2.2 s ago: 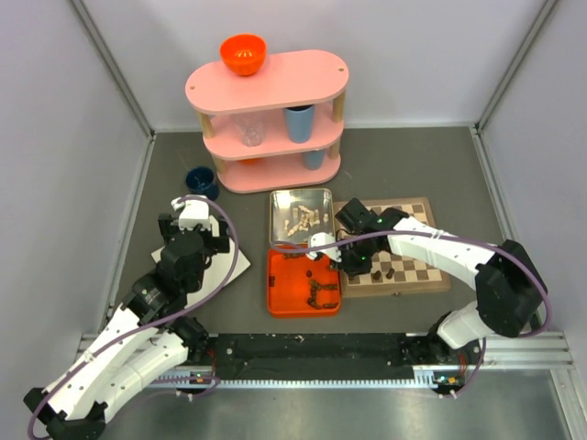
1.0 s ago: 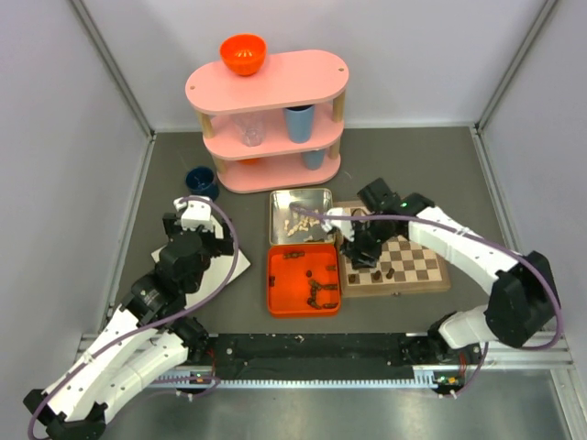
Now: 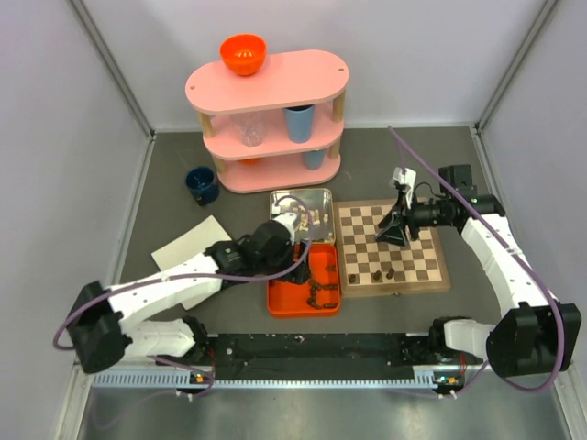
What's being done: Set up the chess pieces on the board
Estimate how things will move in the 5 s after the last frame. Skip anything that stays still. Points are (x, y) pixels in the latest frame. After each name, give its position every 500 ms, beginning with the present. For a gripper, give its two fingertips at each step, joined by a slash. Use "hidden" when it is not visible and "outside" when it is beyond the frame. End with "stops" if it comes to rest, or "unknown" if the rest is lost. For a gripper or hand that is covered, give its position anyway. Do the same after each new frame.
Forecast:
robot's left gripper: (287, 269)/(310, 274) (297, 267)/(317, 272) (300, 267)/(316, 271) (302, 269)/(314, 272) (306, 270)/(312, 271) (309, 271)/(309, 271) (309, 266)/(309, 266) (322, 261)/(322, 261) (349, 255)/(349, 255) (355, 258)/(355, 258) (354, 261)/(354, 261)

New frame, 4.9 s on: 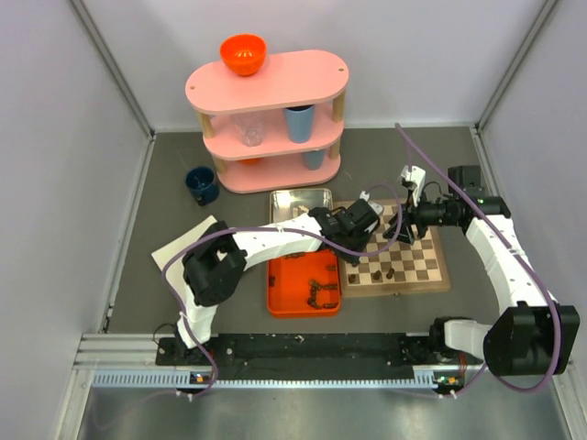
robot's left gripper: (355, 260)/(355, 260) (354, 262)/(354, 262) (352, 263)/(352, 263) (351, 264)/(354, 265) (347, 261)/(358, 267) (343, 242)/(365, 253) (303, 218)/(332, 229) (215, 210)/(250, 216) (173, 223)/(211, 222) (153, 229)/(191, 222) (153, 229)/(191, 222)
robot's right gripper: (384, 234)/(389, 223) (384, 234)/(389, 223) (384, 233)/(389, 222) (384, 233)/(389, 222) (384, 233)/(389, 222) (384, 234)/(390, 222) (384, 236)/(392, 218) (334, 257)/(332, 236) (317, 267)/(316, 254) (326, 273)/(324, 261) (329, 274)/(328, 265)

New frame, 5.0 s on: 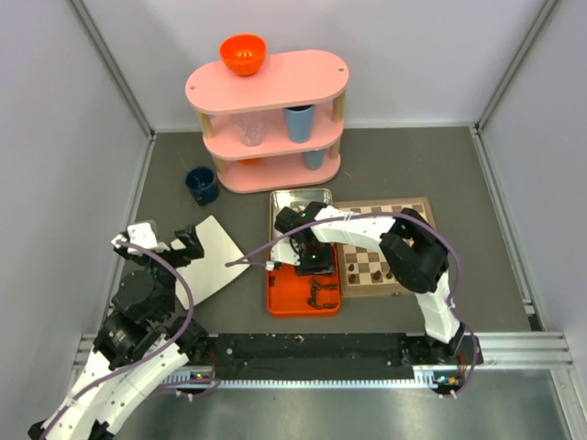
dark chess pawn: (331, 268) (331, 268) (323, 264) (327, 227) (344, 213) (342, 206) (344, 207) (344, 206) (337, 221) (330, 239) (327, 243)
robot's left gripper: (153, 229)/(191, 222) (154, 229)/(192, 222) (166, 225)/(204, 223) (253, 218)/(278, 230) (320, 218)/(342, 225) (329, 213)/(347, 217) (334, 208)/(350, 212) (344, 208)/(347, 209) (322, 217)/(325, 220) (327, 247)/(328, 251) (329, 246)/(330, 250)
robot's right gripper: (329, 274)/(328, 264) (328, 270)/(327, 269) (318, 265)/(318, 264) (327, 217)/(328, 215) (342, 204)/(342, 204) (341, 200)/(341, 200) (341, 203)/(341, 203) (342, 201)/(342, 201) (340, 216)/(346, 210) (332, 234)/(331, 227) (327, 239)/(327, 235)

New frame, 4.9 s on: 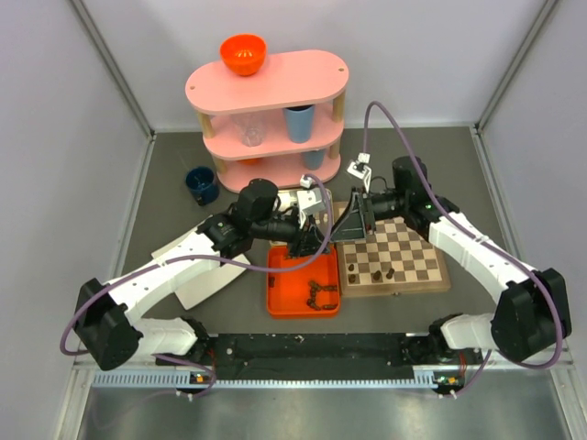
dark chess pawn: (327, 243) (327, 242) (326, 241) (326, 240) (343, 235) (361, 247) (364, 257) (362, 265) (363, 266) hidden hidden
robot's left gripper: (329, 247)/(330, 250) (328, 242)/(329, 246) (326, 240)/(328, 244) (325, 236)/(329, 244) (282, 218)/(302, 245) (257, 229)/(280, 253) (252, 227)/(277, 250) stops
robot's right gripper: (328, 239)/(328, 234) (325, 237)/(325, 235) (324, 237)/(324, 235) (324, 235)/(324, 235) (344, 229)/(344, 229) (364, 243)/(365, 242) (360, 256)/(361, 255) (361, 261)/(361, 261) (361, 263)/(361, 262) (362, 265)/(363, 263) (361, 271)/(364, 263)

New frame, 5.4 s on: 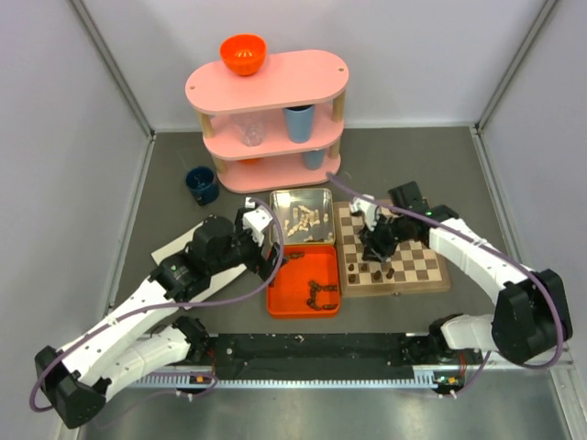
dark chess pawn: (314, 291) (314, 291) (314, 291) (314, 291) (314, 291) (314, 291) (311, 290) hidden hidden (379, 264) (378, 264)
robot's left gripper: (266, 236)/(287, 259) (297, 271)/(315, 278) (300, 277)/(316, 278) (302, 283)/(313, 284) (306, 286)/(315, 287) (310, 288)/(314, 288) (312, 285)/(312, 285) (316, 274)/(316, 274) (360, 254)/(360, 254) (378, 260)/(378, 260) (379, 261)/(379, 261)
robot's right gripper: (363, 257)/(368, 247) (372, 245)/(378, 235) (378, 241)/(385, 231) (379, 240)/(387, 230) (380, 240)/(387, 230) (380, 240)/(388, 230) (381, 240)/(388, 229) (381, 239)/(389, 229) (401, 225)/(412, 218) (413, 218)/(427, 213) (414, 218)/(428, 213)

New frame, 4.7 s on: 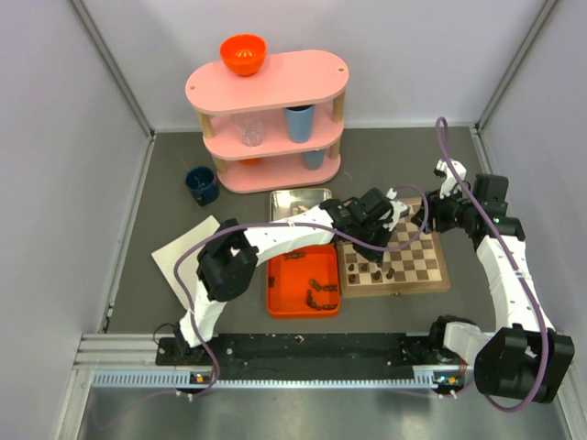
robot's left gripper: (379, 261)/(380, 261) (379, 260)/(379, 260) (375, 261)/(375, 261) (375, 262)/(375, 262) (375, 263)/(375, 264) (371, 262)/(376, 266) (370, 261)/(378, 266) (370, 240)/(384, 249) (304, 197)/(331, 211) (234, 206)/(265, 217) (215, 215)/(248, 225)
robot's right gripper: (414, 218)/(427, 213) (414, 218)/(428, 213) (414, 218)/(429, 213) (414, 218)/(429, 213) (415, 218)/(429, 213) (415, 218)/(429, 213) (415, 218)/(429, 213) (414, 218)/(428, 213) (393, 228)/(412, 210) (332, 254)/(330, 225) (307, 199)/(314, 186)

